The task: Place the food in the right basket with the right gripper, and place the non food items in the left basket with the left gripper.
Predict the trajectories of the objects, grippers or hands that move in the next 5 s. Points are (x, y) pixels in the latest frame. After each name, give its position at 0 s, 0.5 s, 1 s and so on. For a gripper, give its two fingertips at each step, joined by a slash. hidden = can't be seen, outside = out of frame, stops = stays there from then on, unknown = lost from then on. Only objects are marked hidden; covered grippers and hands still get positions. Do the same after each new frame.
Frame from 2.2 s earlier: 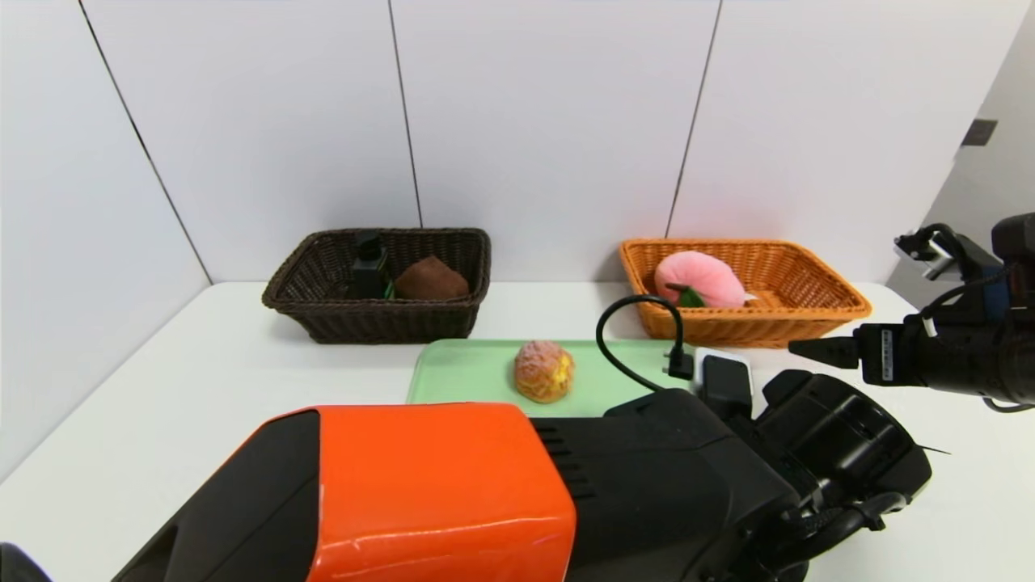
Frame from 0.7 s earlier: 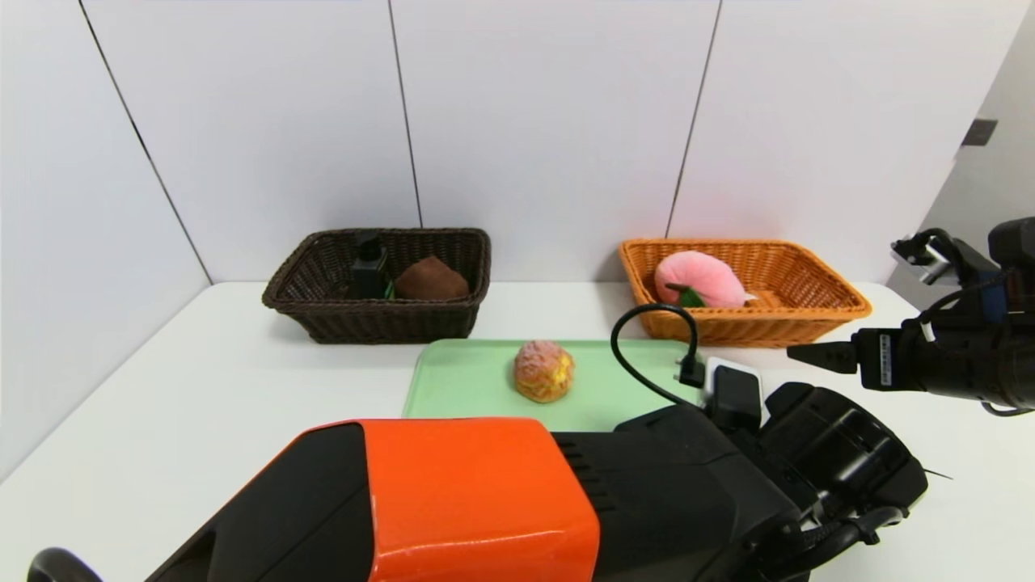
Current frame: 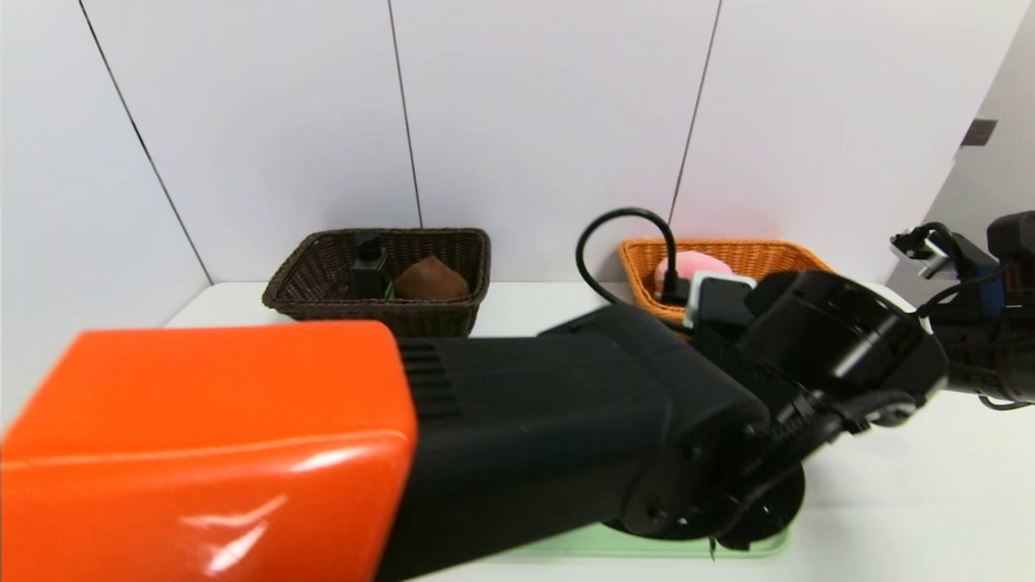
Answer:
white rounded block: hidden (507, 233) (351, 181) (337, 206) (323, 231) (318, 250) (331, 265) (341, 292) stops
robot's left gripper: (656, 385)/(717, 401) (498, 235)/(548, 233) (333, 184)/(377, 178) (260, 218)/(301, 210) (283, 247)/(320, 239) (306, 252)/(342, 246) (317, 260)/(352, 254) (316, 265)/(360, 257) (302, 241)/(360, 231) (226, 204)/(312, 193) (51, 300)/(173, 290)
robot's right gripper: (799, 349)/(876, 348) (794, 351)/(871, 350) (795, 345)/(872, 345) (795, 346)/(872, 346) (795, 348)/(872, 347) (796, 347)/(873, 346) (797, 344)/(875, 343) (800, 343)/(878, 342) (799, 304)/(880, 304) (692, 236)/(776, 244) (562, 294)/(650, 296)

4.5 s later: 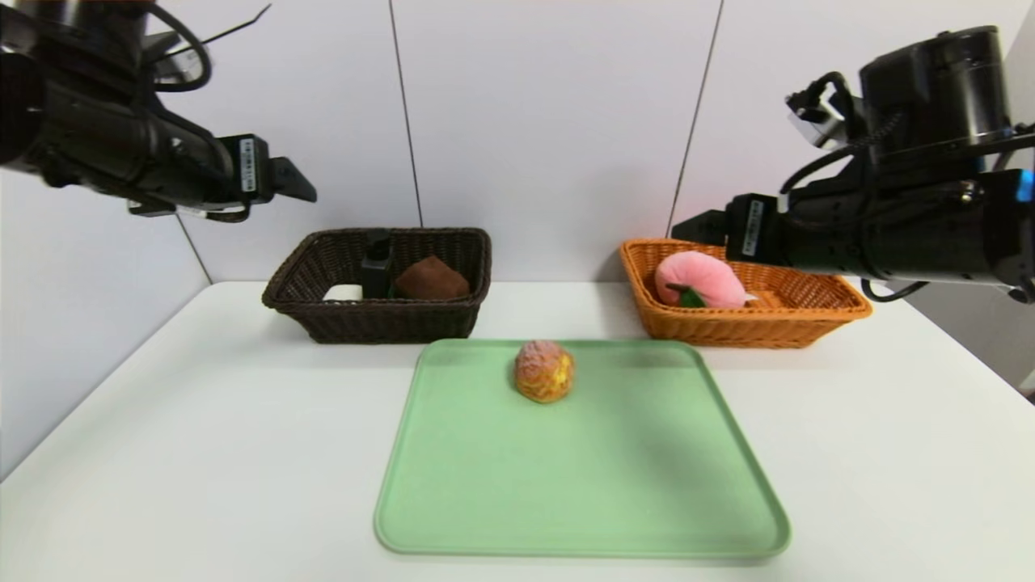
cream puff pastry: (543, 372) (543, 372) (543, 372) (543, 372) (543, 372) (547, 354) (552, 325) (557, 295) (655, 190) (776, 189) (801, 241)
robot's left gripper: (217, 205)/(306, 195) (38, 306)/(162, 297) outside/(56, 415) outside/(17, 489) outside/(14, 498) outside/(28, 495) outside/(38, 502) outside/(48, 507) outside/(67, 479) outside/(85, 472) outside/(97, 461)
robot's right gripper: (683, 234)/(768, 244) (556, 297)/(644, 299) (507, 337)/(588, 328) (504, 364)/(579, 352) (505, 367)/(576, 356) (522, 367)/(564, 361) (525, 358)/(557, 353) (533, 298)/(568, 296) (638, 172)/(675, 174) (773, 178)/(808, 183) (787, 233)/(820, 239)

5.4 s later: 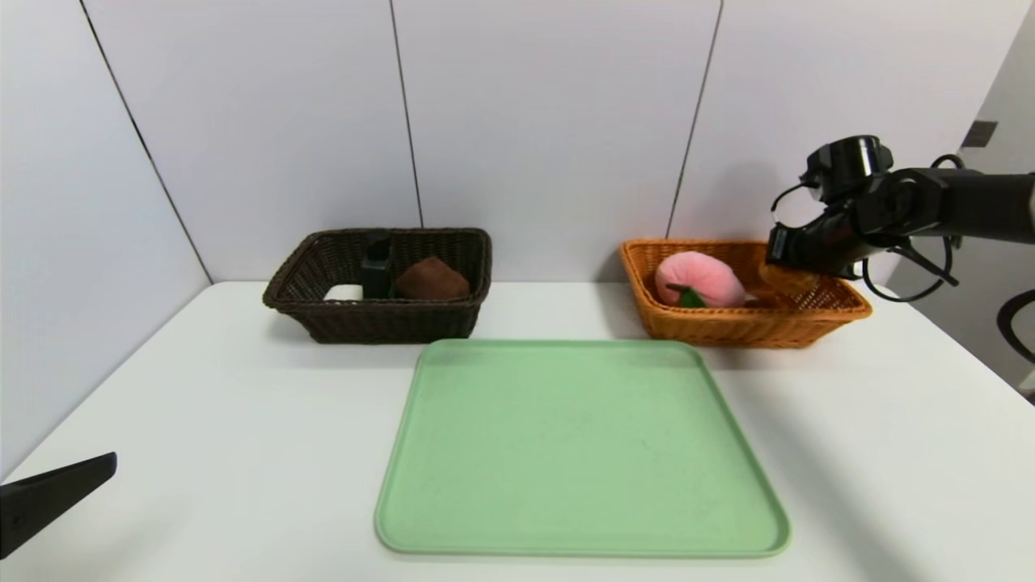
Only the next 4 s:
cream puff pastry: (786, 273) (774, 283) (768, 289) stops
robot's left gripper: outside/(99, 462) outside/(100, 463) outside/(96, 461) outside/(45, 431) outside outside outside outside outside
robot's right gripper: (777, 263)/(808, 268) (765, 264)/(817, 273) (758, 250)/(822, 261) (790, 197)/(876, 203) (925, 220)/(1033, 218) outside stops

